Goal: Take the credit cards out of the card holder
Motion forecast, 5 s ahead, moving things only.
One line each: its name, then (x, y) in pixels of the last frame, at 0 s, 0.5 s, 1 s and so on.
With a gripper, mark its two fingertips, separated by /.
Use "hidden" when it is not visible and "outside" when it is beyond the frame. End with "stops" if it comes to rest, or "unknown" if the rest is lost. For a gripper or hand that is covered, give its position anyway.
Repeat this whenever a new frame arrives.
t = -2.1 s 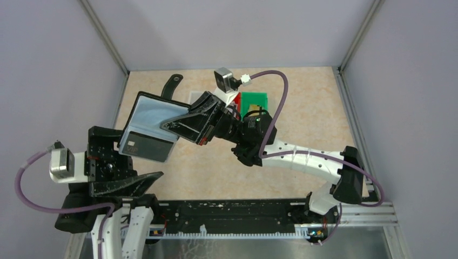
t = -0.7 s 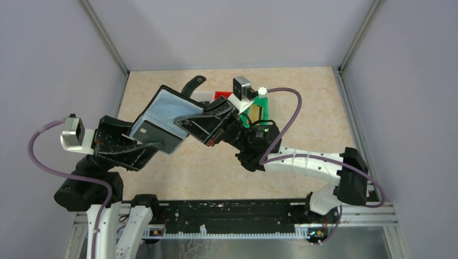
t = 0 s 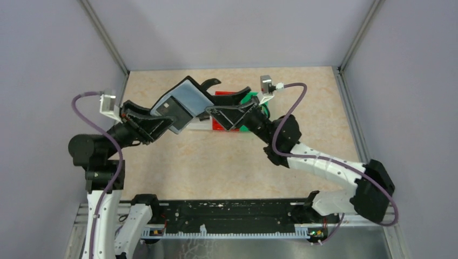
black card holder with blue sleeves: (182, 104) (192, 125) (197, 143) (200, 151) (202, 152) (205, 141) (205, 137) (206, 136) (204, 131) (201, 127) (200, 127)
black credit card: (175, 113) (184, 128) (188, 143) (191, 151) (192, 152) (196, 139) (197, 135) (198, 134) (197, 128) (196, 125) (195, 125)
robot's left gripper: (174, 112)/(176, 116) (184, 130)/(187, 132) (190, 146)/(191, 151) (191, 148)/(191, 153) (193, 144)/(192, 160) (196, 141)/(196, 154) (198, 139)/(197, 146) (199, 138)/(199, 141) (198, 133)/(199, 134) stops
robot's right gripper: (206, 107)/(207, 98) (208, 103)/(220, 83) (201, 144)/(202, 124) (198, 153)/(195, 139) (194, 147)/(193, 144) (199, 135)/(199, 132) (199, 131)/(199, 128) (199, 129)/(199, 126) (222, 110)/(223, 103) (209, 135)/(209, 133) (206, 132)/(205, 131)

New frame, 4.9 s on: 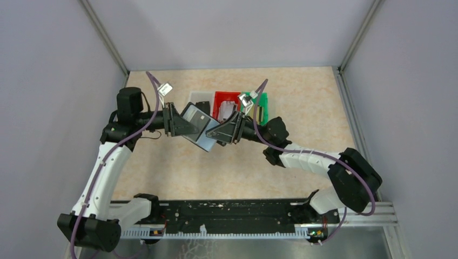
black card holder with blue sleeves: (200, 127) (199, 127) (200, 128) (200, 129) (199, 128) (198, 128) (197, 126) (196, 124) (187, 121) (172, 139) (170, 142)
black credit card: (195, 125) (195, 125) (193, 125) (194, 126) (197, 128) (196, 128) (200, 129) (209, 132) (219, 105) (207, 103) (203, 107)
robot's left gripper: (197, 129)/(198, 130) (197, 130)/(198, 131) (197, 132)/(198, 134) (197, 133)/(198, 134) (196, 133)/(196, 133) (196, 132)/(196, 132) (196, 131)/(195, 131) (191, 127)/(190, 127) (182, 119)/(184, 122) (179, 126)/(181, 130) (179, 127)/(181, 131)
robot's right gripper: (207, 133)/(206, 132) (203, 130)/(202, 129) (200, 128)/(200, 128) (201, 129)/(201, 129) (205, 131)/(204, 131) (200, 127)/(200, 127) (201, 128)/(201, 128) (210, 134)/(210, 134) (228, 106)/(228, 106) (208, 103)/(208, 103) (200, 107)/(200, 107)

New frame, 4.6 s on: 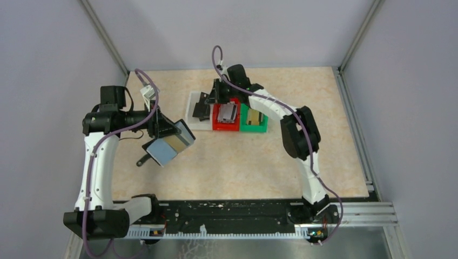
black card holder with blue sleeves: (169, 143) (170, 142) (171, 141) (175, 136) (179, 128) (180, 125) (186, 131) (199, 142) (214, 157) (229, 172) (206, 164)
robot's left gripper: (179, 127)/(181, 130) (179, 127)/(181, 131) (178, 126)/(180, 129) (181, 123)/(182, 127) (180, 108)/(181, 110) (178, 104)/(180, 107) (179, 119)/(181, 139) (185, 133)/(184, 145) (184, 127)/(185, 145) (184, 127)/(185, 144) (180, 120)/(186, 136)
robot's right gripper: (205, 103)/(205, 103) (200, 108)/(200, 108) (199, 106)/(205, 105) (204, 111)/(214, 106) (197, 147)/(198, 140) (182, 142)/(182, 141) (190, 139)/(190, 139) (197, 146)/(197, 146) (215, 167)/(215, 167) (230, 173)/(231, 173) (205, 159)/(206, 158)

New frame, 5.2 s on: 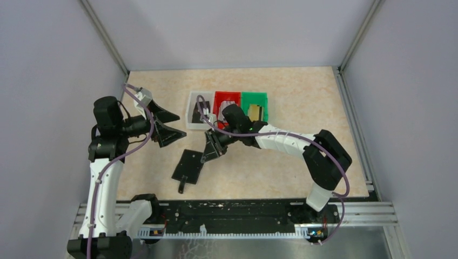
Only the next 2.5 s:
robot's left gripper: (179, 117)/(186, 133) (177, 120)/(186, 136) (155, 117)/(171, 121) (161, 127)/(176, 129) (158, 123)/(174, 125) (162, 124)/(179, 128)
robot's right gripper: (202, 161)/(203, 160) (228, 151)/(238, 145) (288, 123)/(308, 129) (317, 134)/(335, 146) (310, 128)/(329, 137) (302, 125)/(322, 130)

